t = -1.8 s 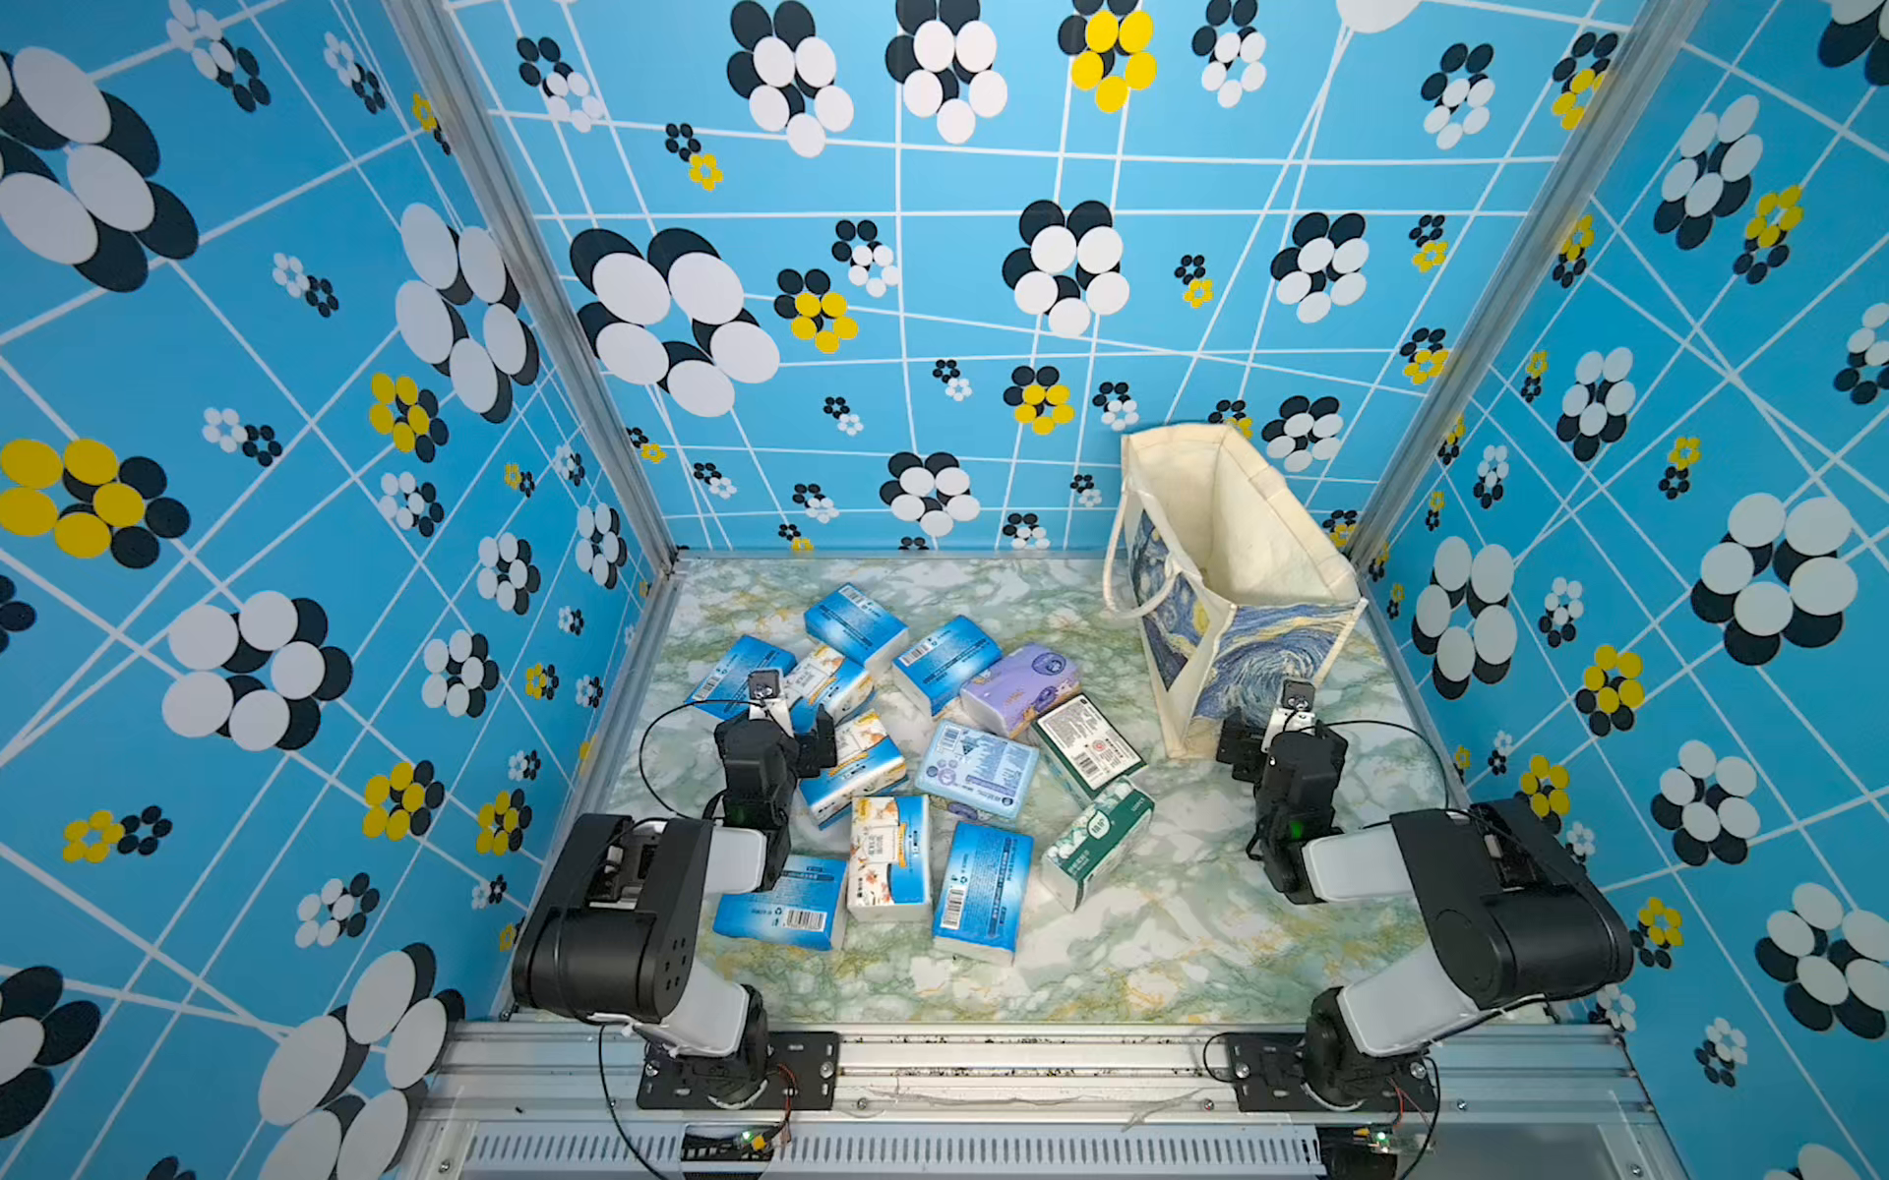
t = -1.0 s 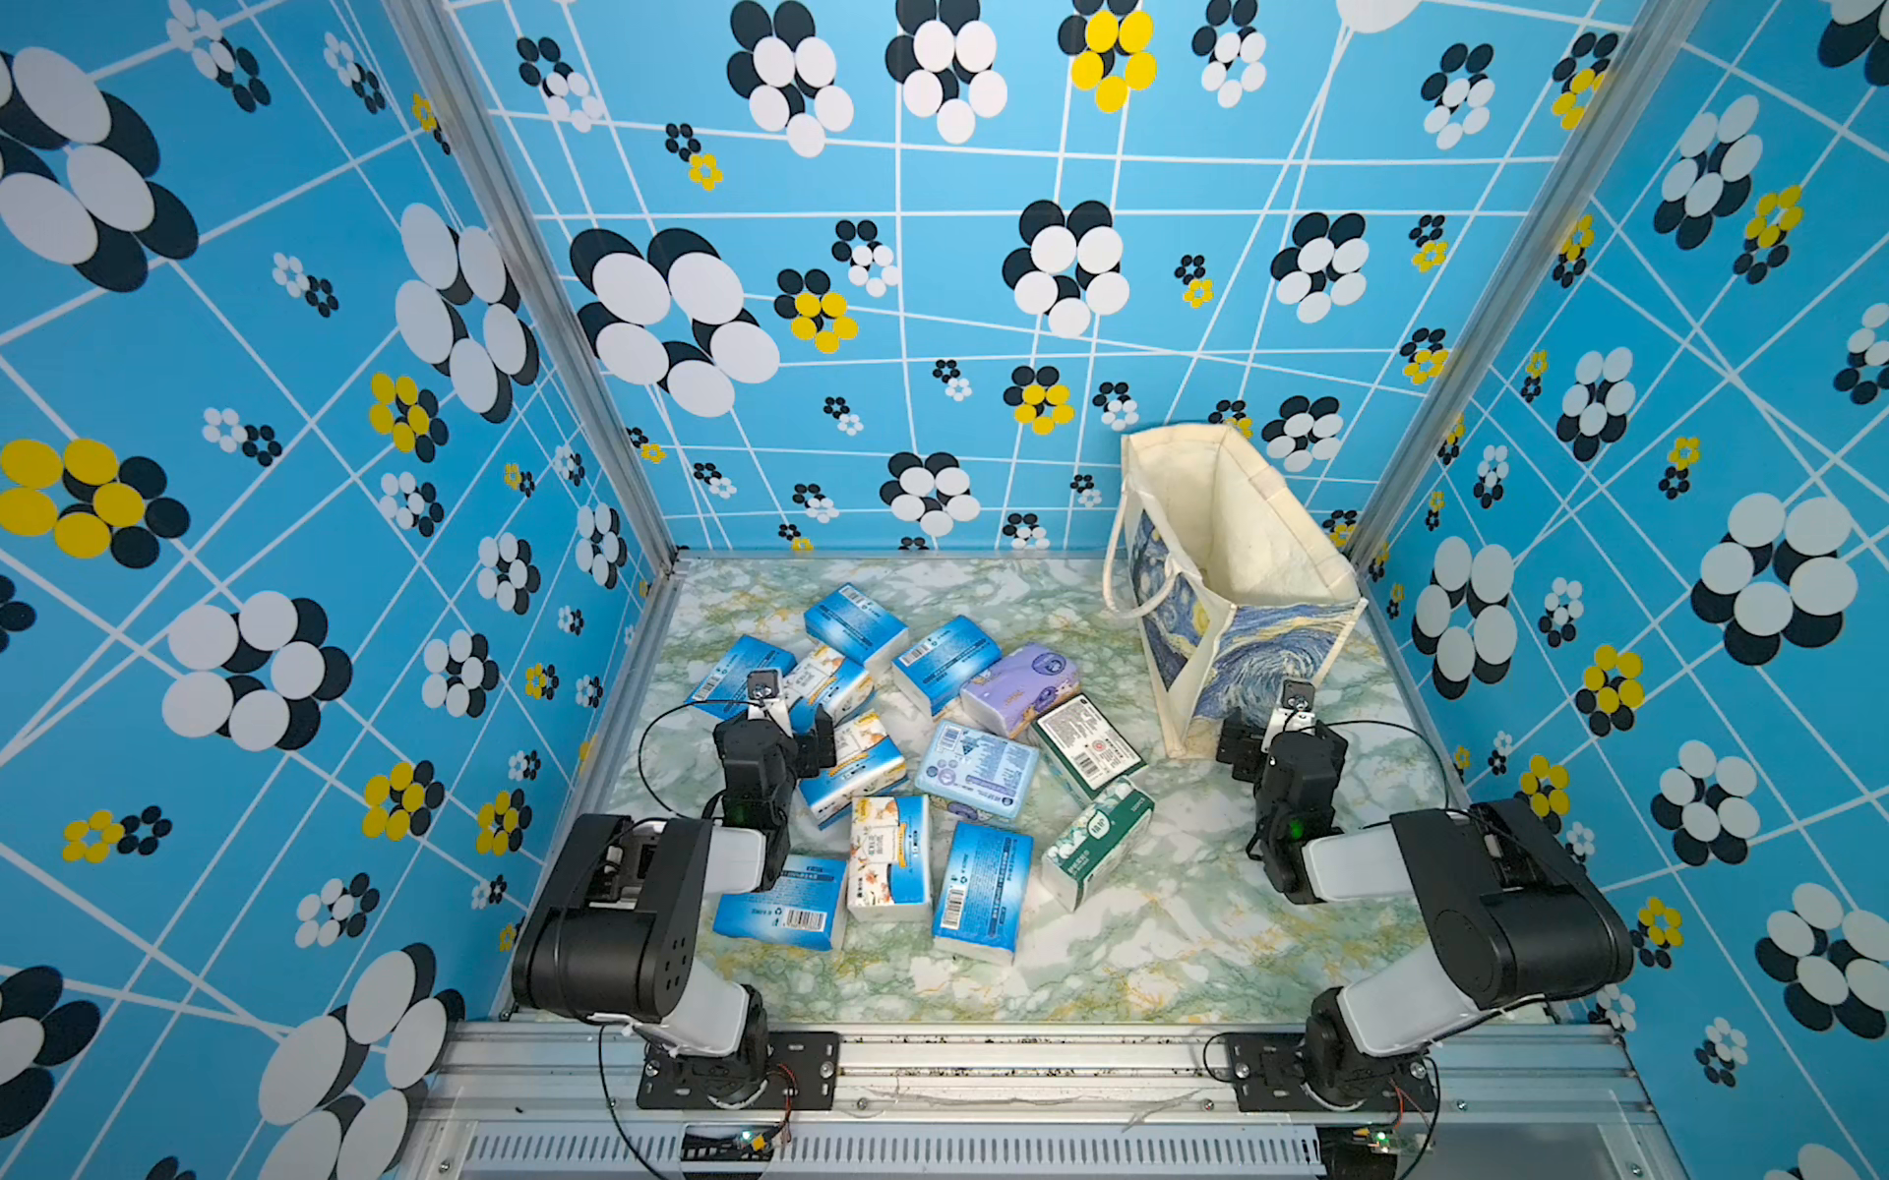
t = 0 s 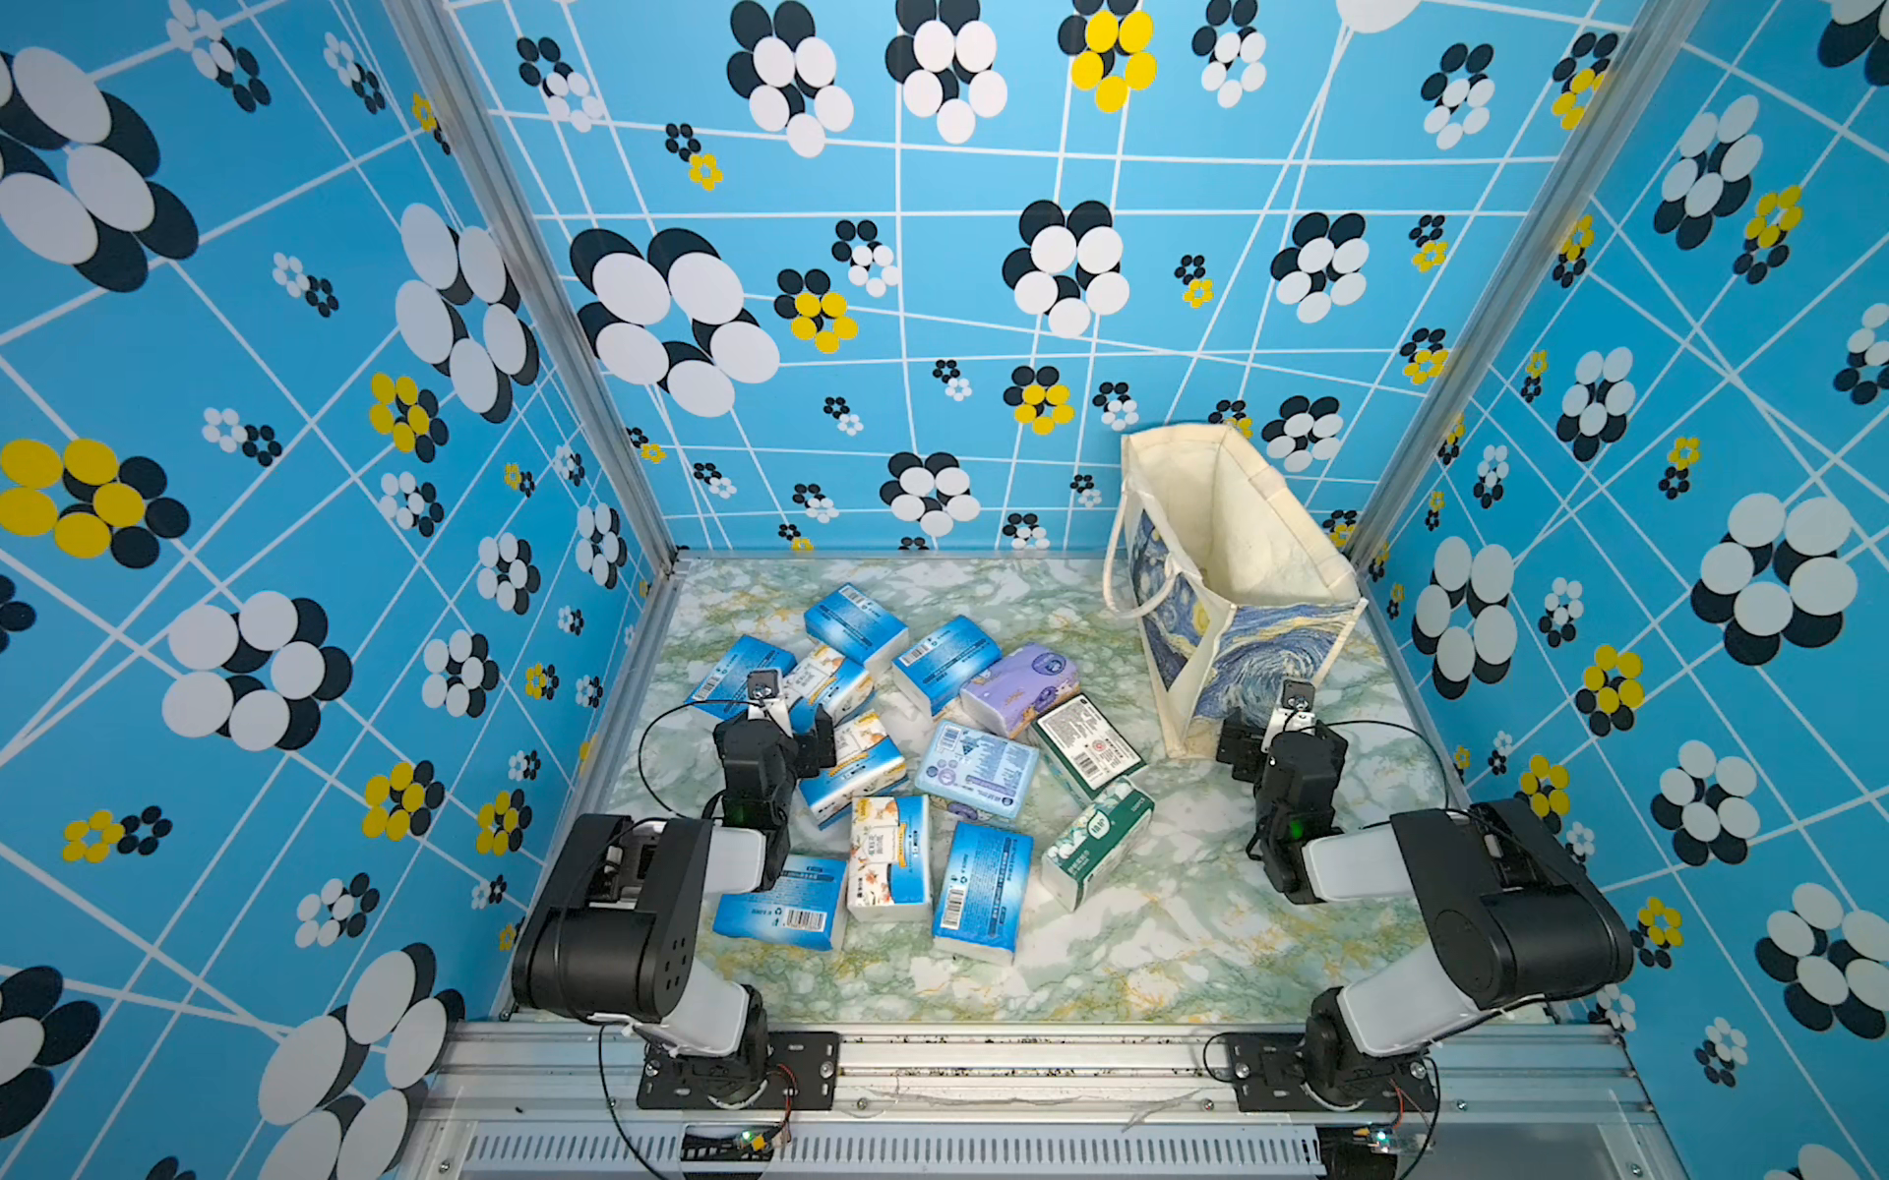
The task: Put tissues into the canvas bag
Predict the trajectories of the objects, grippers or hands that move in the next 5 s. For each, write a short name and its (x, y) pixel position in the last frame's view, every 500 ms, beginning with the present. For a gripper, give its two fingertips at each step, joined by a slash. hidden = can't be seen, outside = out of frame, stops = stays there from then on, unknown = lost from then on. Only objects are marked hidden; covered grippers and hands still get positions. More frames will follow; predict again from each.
robot's left gripper: (749, 713)/(820, 710) (749, 713)/(820, 710) (749, 713)/(820, 710) (749, 713)/(820, 710) (749, 713)/(820, 710) (749, 713)/(820, 710) (749, 713)/(820, 710) (749, 713)/(820, 710) (749, 713)/(820, 710) (750, 701)/(809, 698) (708, 600)/(770, 592)
robot's right gripper: (1240, 711)/(1316, 725) (1240, 711)/(1316, 725) (1240, 711)/(1316, 725) (1240, 712)/(1316, 725) (1240, 711)/(1316, 725) (1240, 712)/(1316, 725) (1240, 712)/(1316, 725) (1240, 711)/(1316, 725) (1240, 711)/(1316, 724) (1267, 705)/(1315, 716) (1278, 699)/(1327, 711)

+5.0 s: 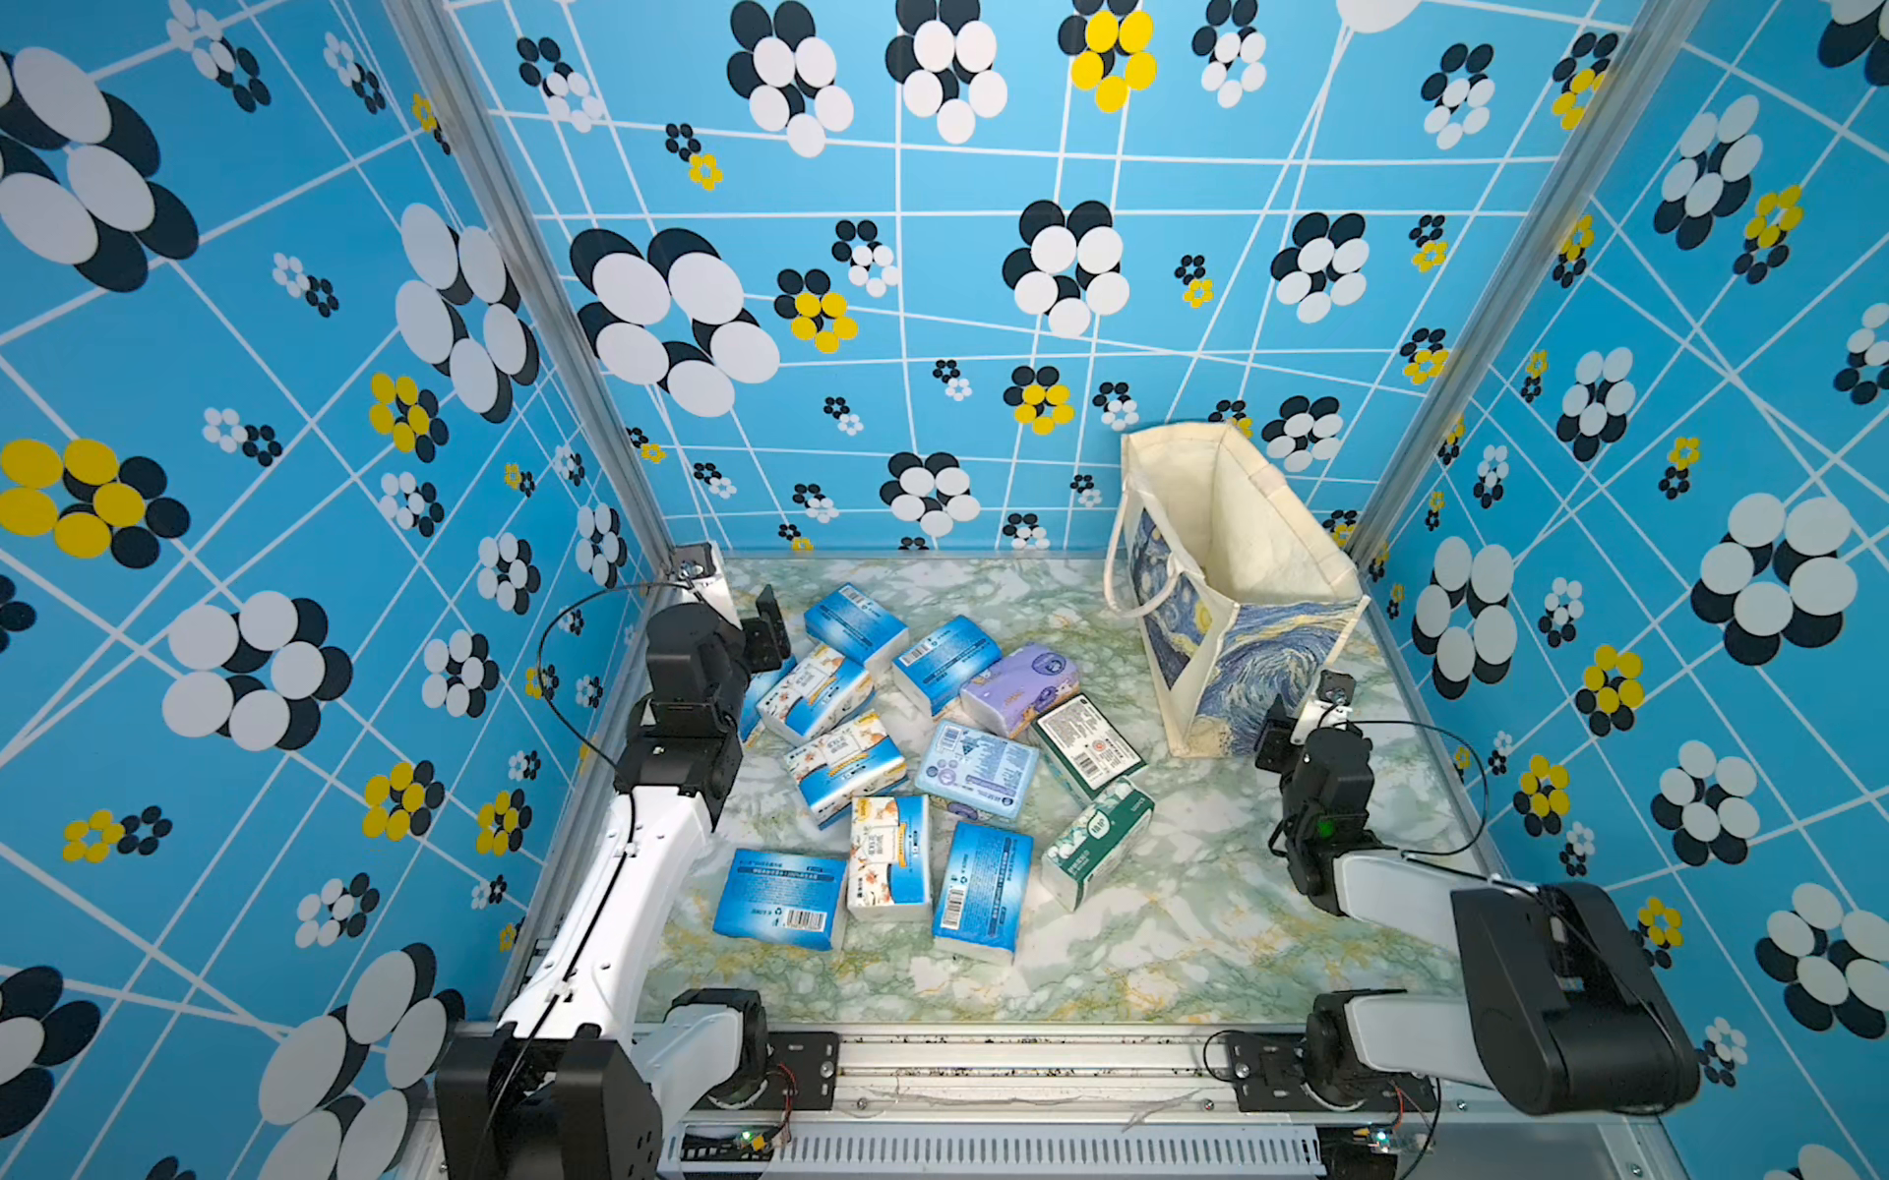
canvas tote bag with blue print: (1231, 590) (1231, 590) (1231, 590) (1231, 590) (1231, 590) (1227, 591) (1223, 592) (1216, 595) (1203, 607) (1189, 618) (1184, 622)
robot's left gripper: (708, 600)/(770, 592) (804, 508)/(847, 504) (964, 463)/(999, 460) (1047, 500)/(1080, 494) (1091, 519)/(1123, 514) (1106, 515)/(1140, 509) (1116, 513)/(1142, 508) (1128, 530)/(1128, 530) (1132, 536)/(1133, 536) (1093, 550)/(1109, 552) (921, 564)/(950, 565)
robot's right gripper: (1278, 699)/(1327, 710) (1373, 585)/(1437, 608) (1331, 519)/(1390, 540) (1343, 527)/(1389, 555) (1313, 552)/(1351, 580) (1309, 556)/(1347, 583) (1290, 541)/(1329, 563) (1290, 543)/(1322, 560) (1280, 529)/(1305, 542) (1273, 519)/(1307, 535) (1225, 501)/(1268, 500)

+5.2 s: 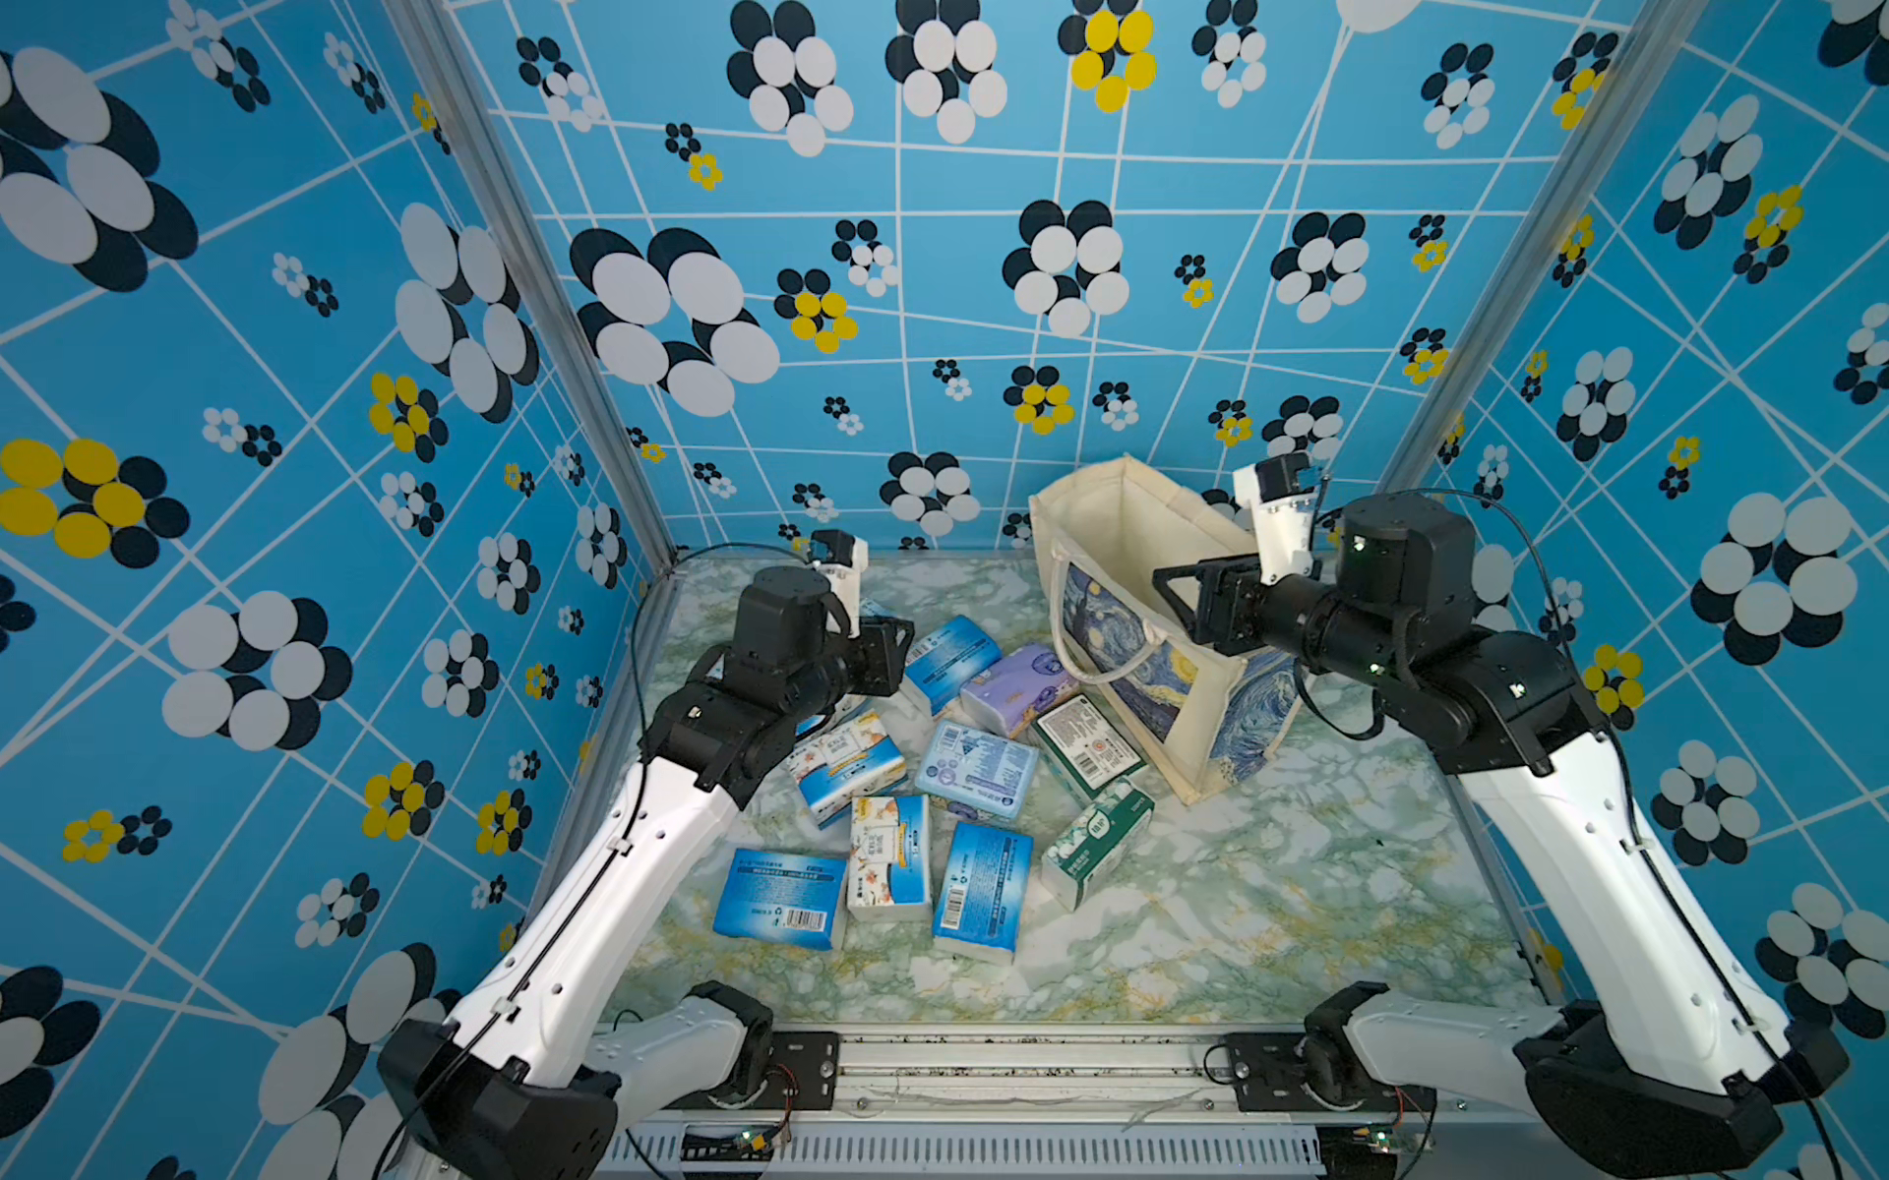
green floral tissue pack: (1095, 841) (1095, 841) (1095, 841) (1095, 841) (1095, 841) (1095, 841) (1101, 844) (1095, 814) (1077, 598) (1149, 491) (1178, 519)
robot's left gripper: (882, 626)/(914, 627) (832, 702)/(873, 700) (846, 712)/(891, 708) (844, 698)/(891, 693) (834, 696)/(880, 689) (837, 691)/(882, 683) (841, 678)/(885, 669) (840, 649)/(885, 641) (866, 618)/(909, 611) (946, 603)/(984, 598) (1023, 572)/(1059, 567)
robot's right gripper: (1156, 575)/(1199, 568) (1073, 754)/(1121, 746) (1099, 830)/(1169, 838) (1062, 823)/(1138, 849) (1060, 826)/(1135, 853) (1058, 827)/(1131, 852) (1073, 839)/(1116, 851) (1075, 816)/(1100, 818) (1066, 592)/(1089, 588) (1137, 505)/(1162, 494) (1146, 537)/(1172, 522)

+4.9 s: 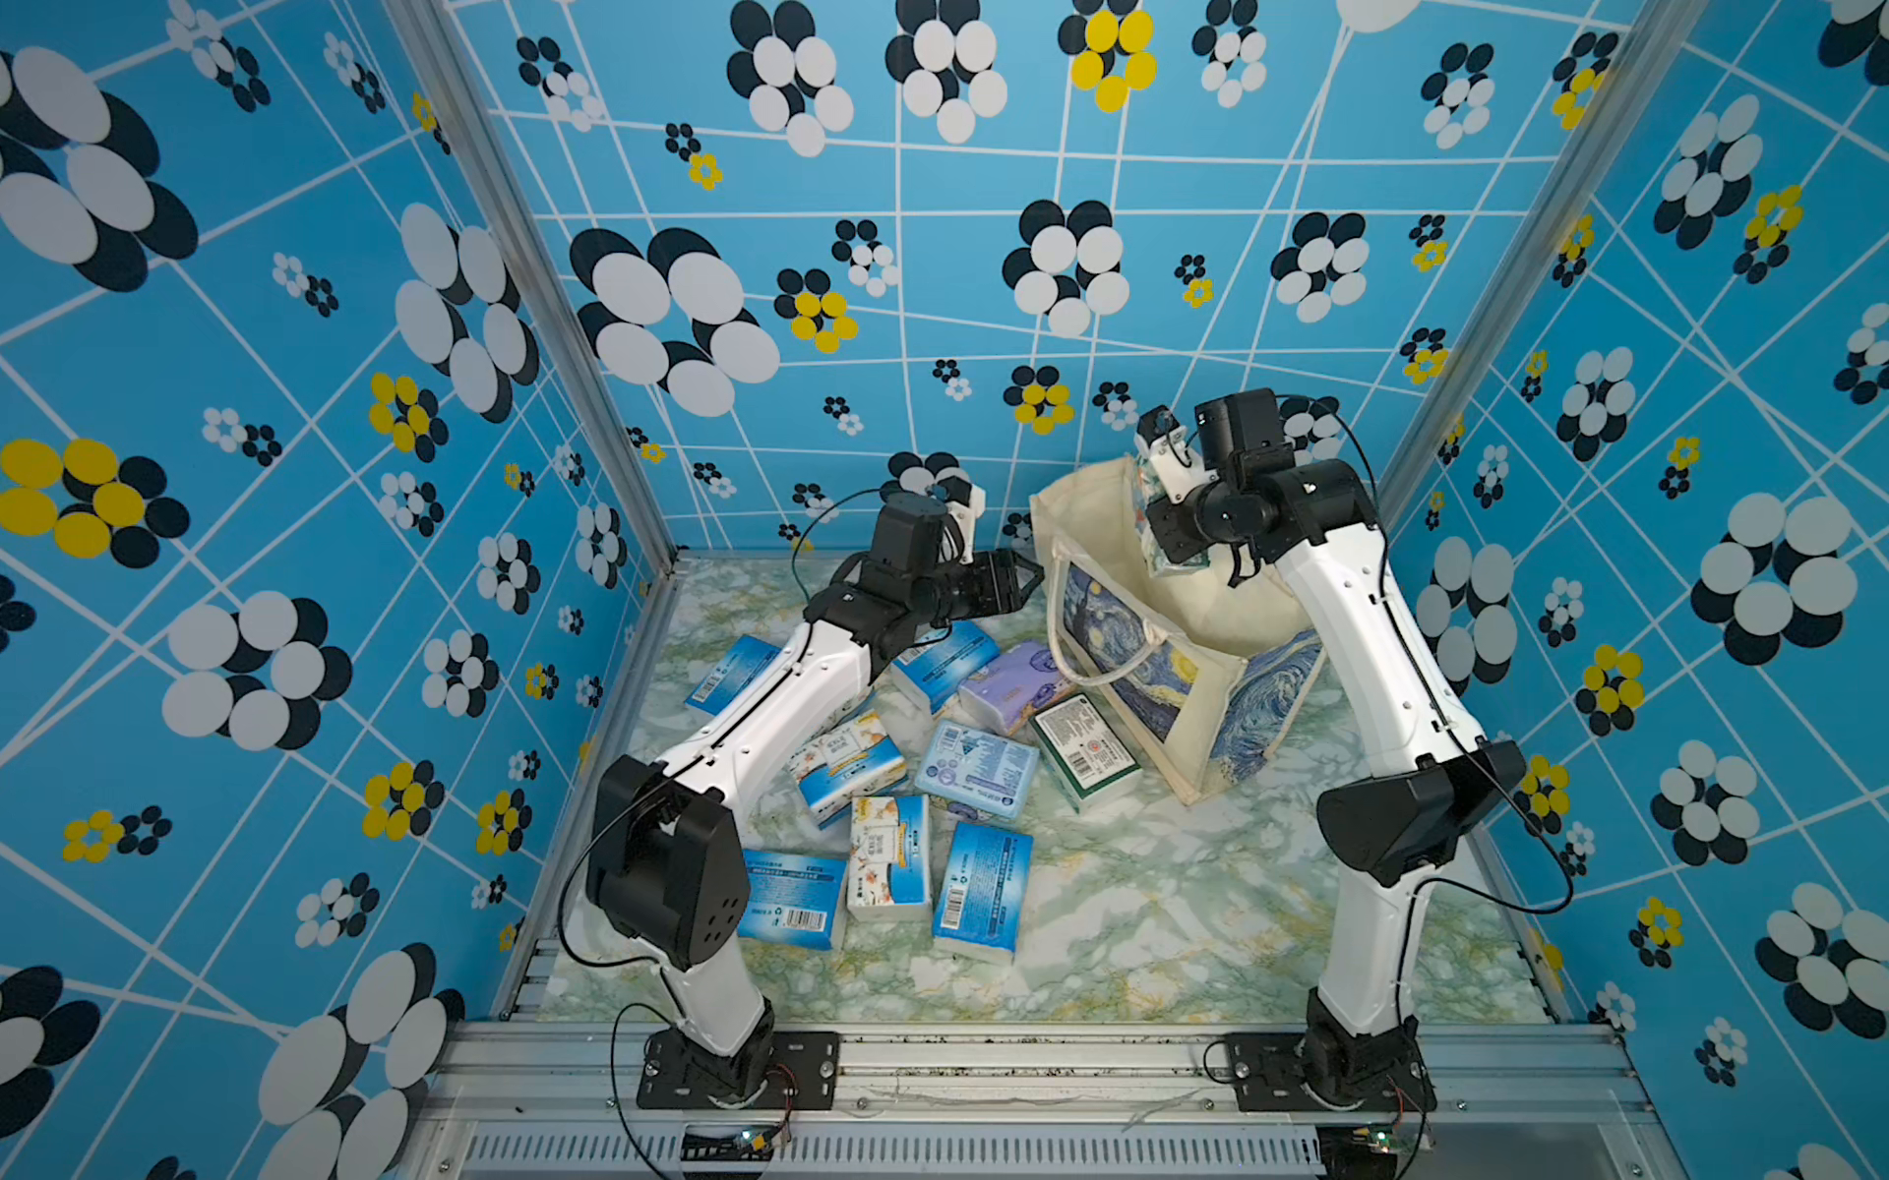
robot's left gripper: (1007, 580)/(1042, 574) (1071, 570)/(1107, 566) (1086, 579)/(1108, 577) (1095, 568)/(1106, 568) (1041, 556)/(1075, 558) (852, 649)/(899, 649) (832, 786)/(874, 783) (845, 784)/(888, 780) (856, 787)/(899, 786) stops
robot's right gripper: (1154, 524)/(1179, 510) (1139, 563)/(1171, 544) (1159, 533)/(1211, 517) (1192, 553)/(1247, 548) (1181, 603)/(1227, 593) (1054, 767)/(1098, 751) (991, 878)/(1057, 873) (960, 893)/(1037, 889) (940, 885)/(1017, 880) (944, 884)/(1023, 877) (954, 894)/(1033, 881)

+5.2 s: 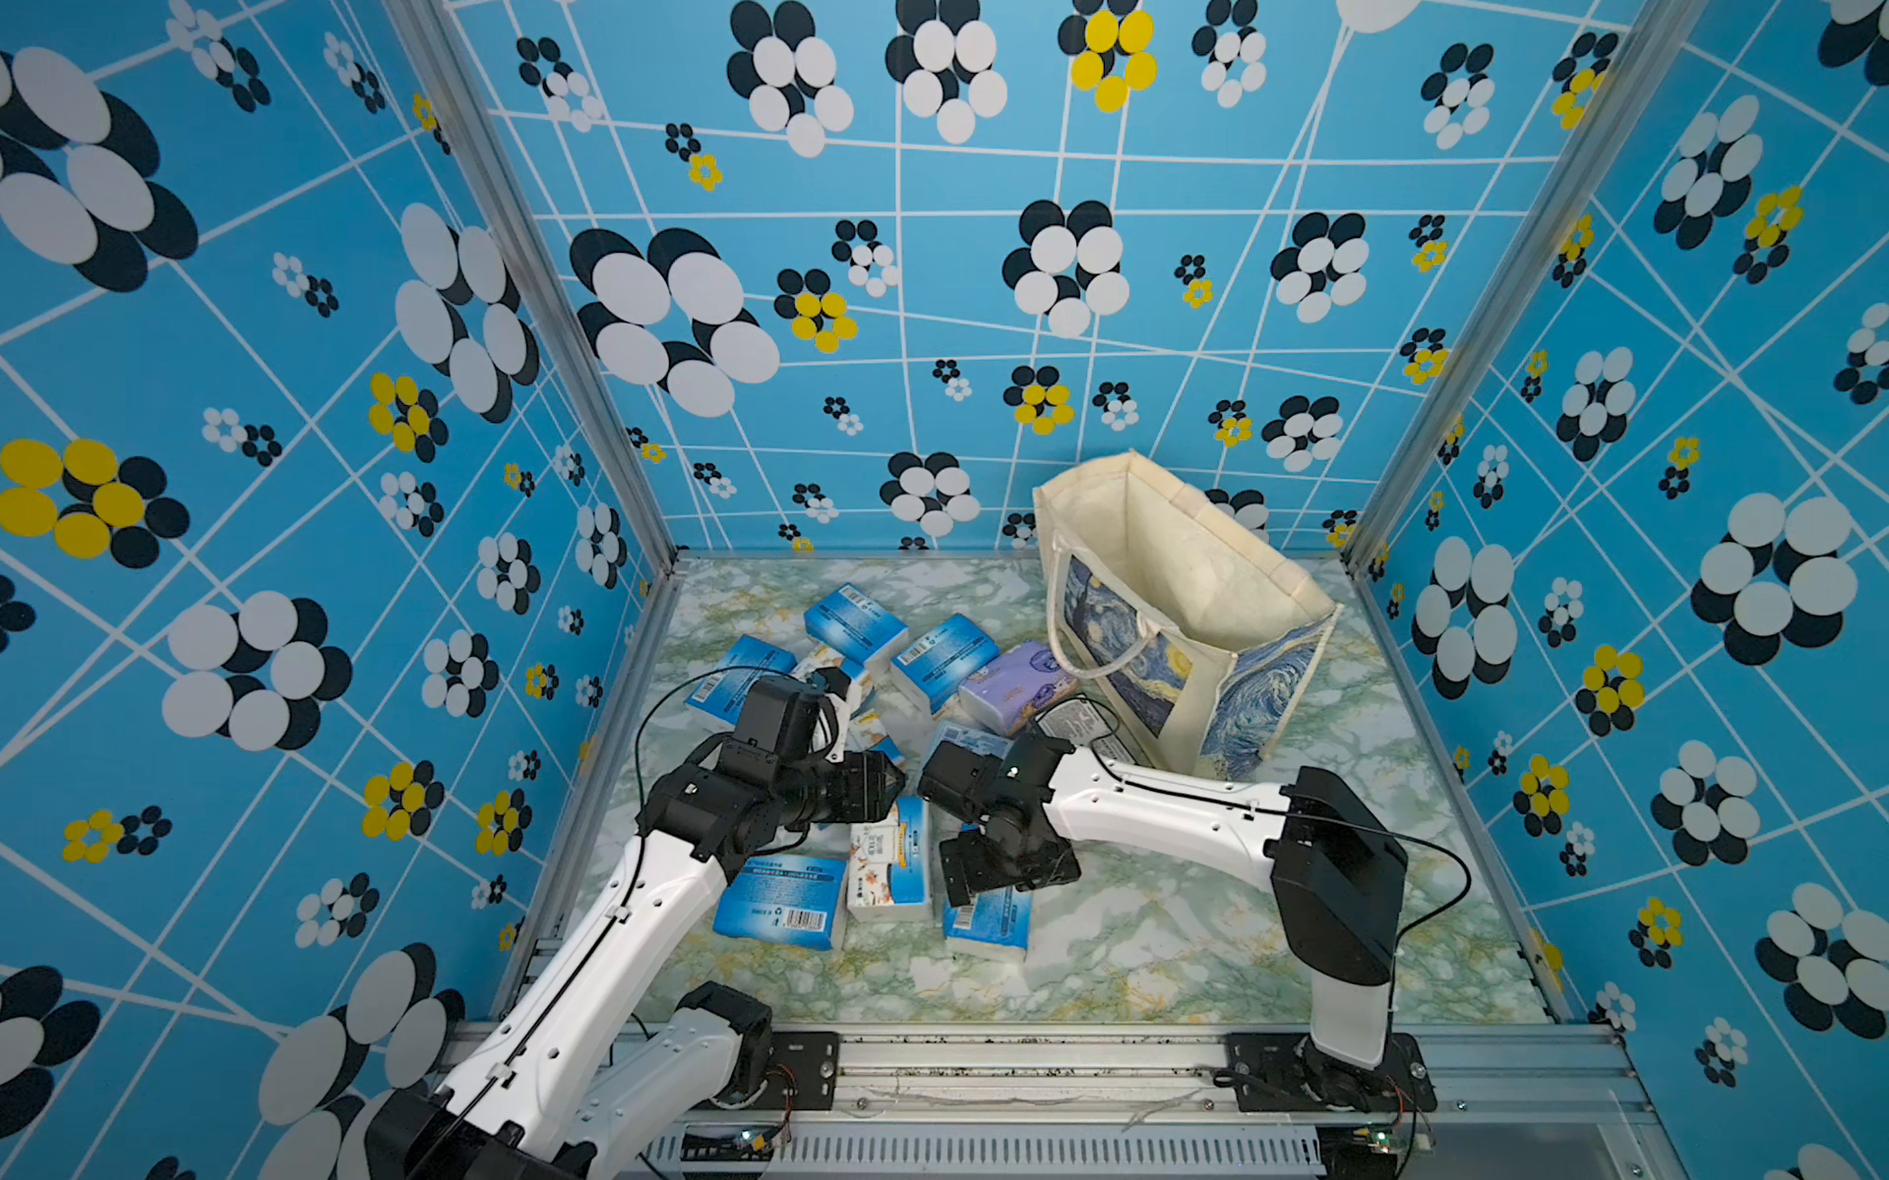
blue tissue pack: (992, 888) (1012, 888) (1003, 888) (1003, 887) (1008, 885) (1012, 871) (1066, 728) (1154, 507) (1182, 551) (1181, 555) hidden
robot's left gripper: (861, 782)/(903, 781) (869, 782)/(910, 781) (873, 782)/(913, 781) (872, 782)/(913, 781) (875, 779)/(915, 778) (888, 745)/(928, 743) (906, 691)/(945, 689) (936, 658)/(973, 653) (1007, 617)/(1042, 614) (1076, 581)/(1112, 578) (1100, 580)/(1135, 579)
robot's right gripper: (964, 895)/(1042, 879) (982, 896)/(1060, 882) (969, 891)/(1048, 885) (968, 888)/(1046, 883) (971, 887)/(1046, 879) (987, 885)/(1041, 874) (998, 754)/(1047, 748) (1132, 500)/(1184, 502) (1160, 554)/(1216, 547) (1154, 548)/(1226, 542) (1264, 534)/(1338, 544)

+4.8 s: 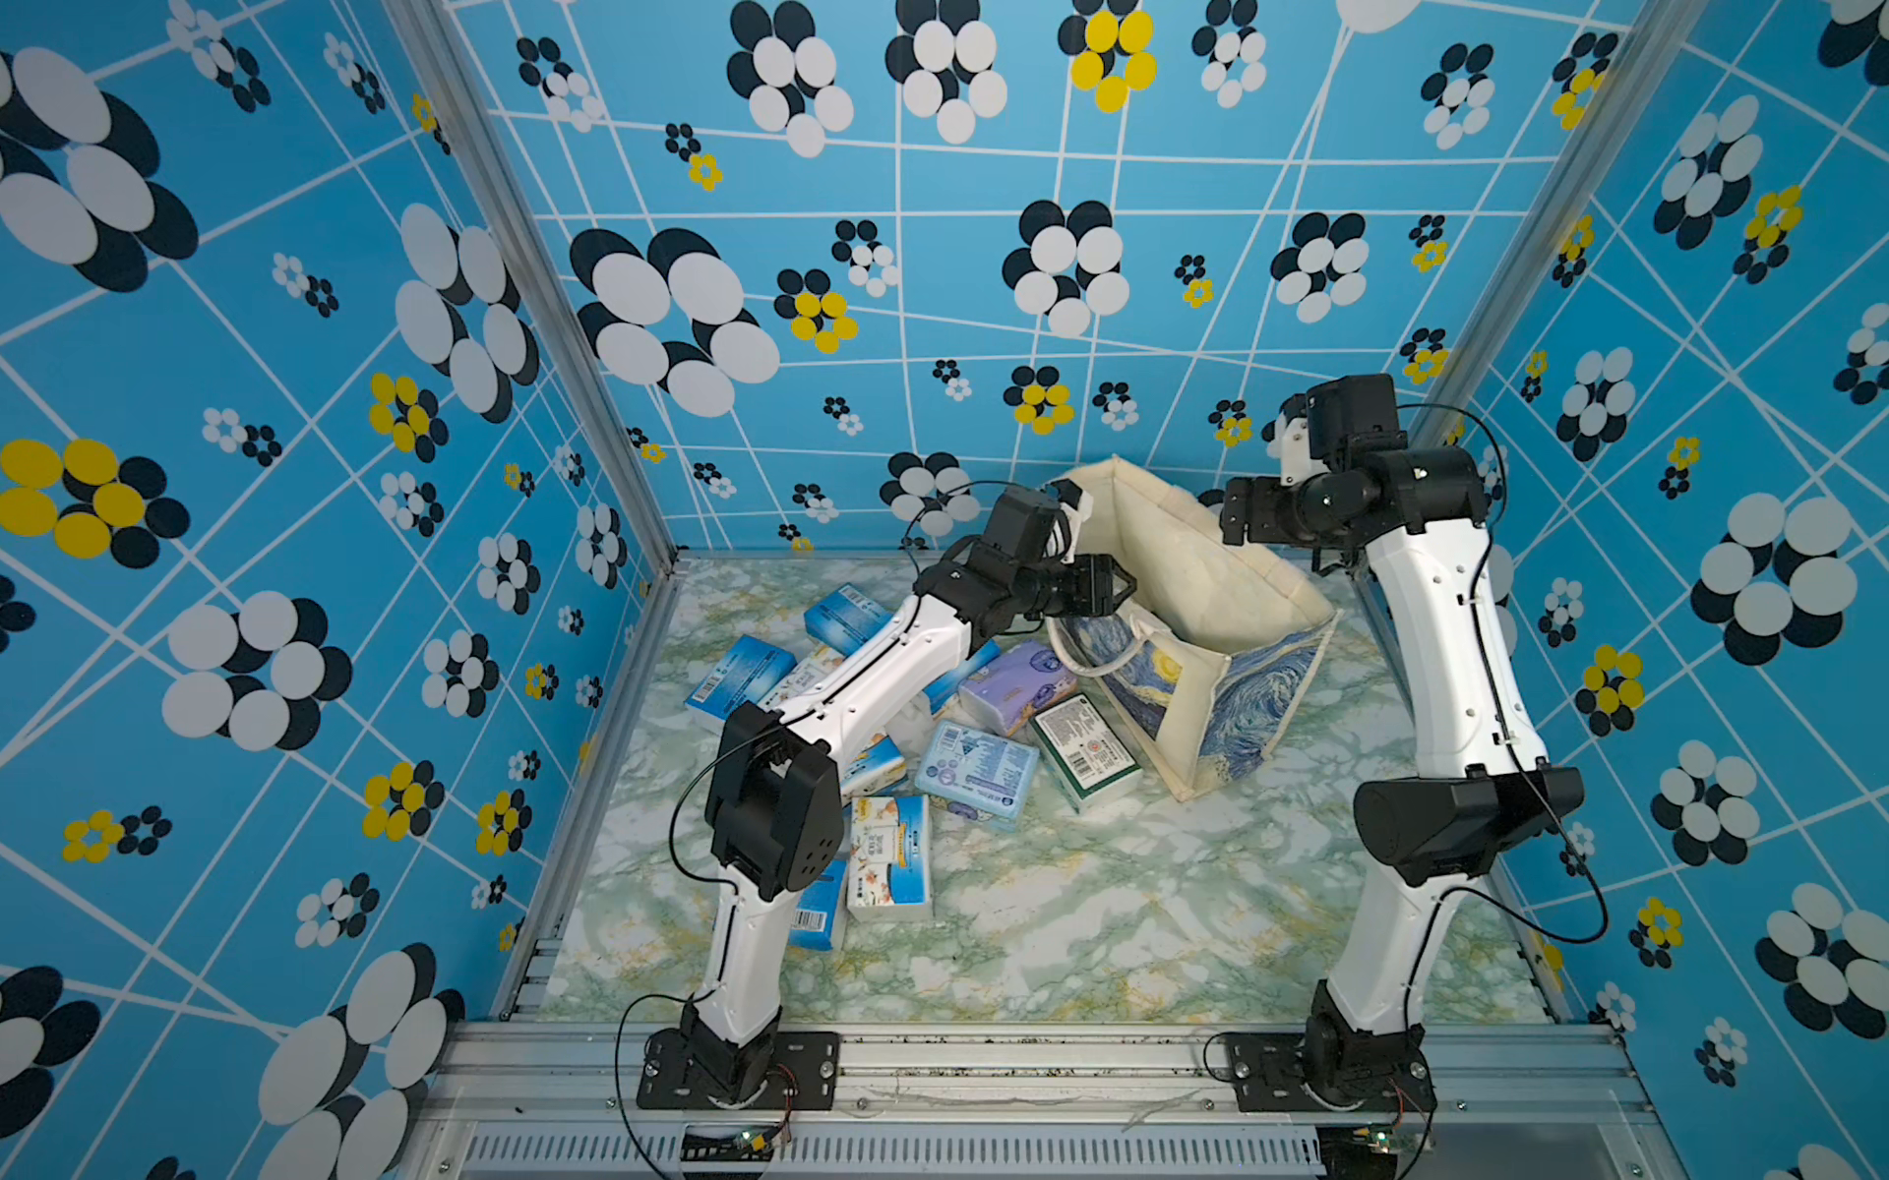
robot's left gripper: (1099, 585)/(1135, 583) (1093, 586)/(1130, 586) (1112, 587)/(1119, 587) (1102, 592)/(1120, 593) (999, 554)/(1037, 559) (844, 679)/(893, 680) (801, 827)/(868, 819) (823, 866)/(903, 853) (842, 852)/(920, 845) (854, 853)/(931, 850) (872, 858)/(940, 862)
robot's right gripper: (1222, 521)/(1301, 525) (1259, 566)/(1324, 580) (1275, 599)/(1280, 600) (1290, 634)/(1312, 643) (1318, 572)/(1378, 590) (1132, 627)/(1179, 610) (1012, 806)/(1060, 785) (1013, 792)/(1064, 771) (1015, 782)/(1066, 759) stops

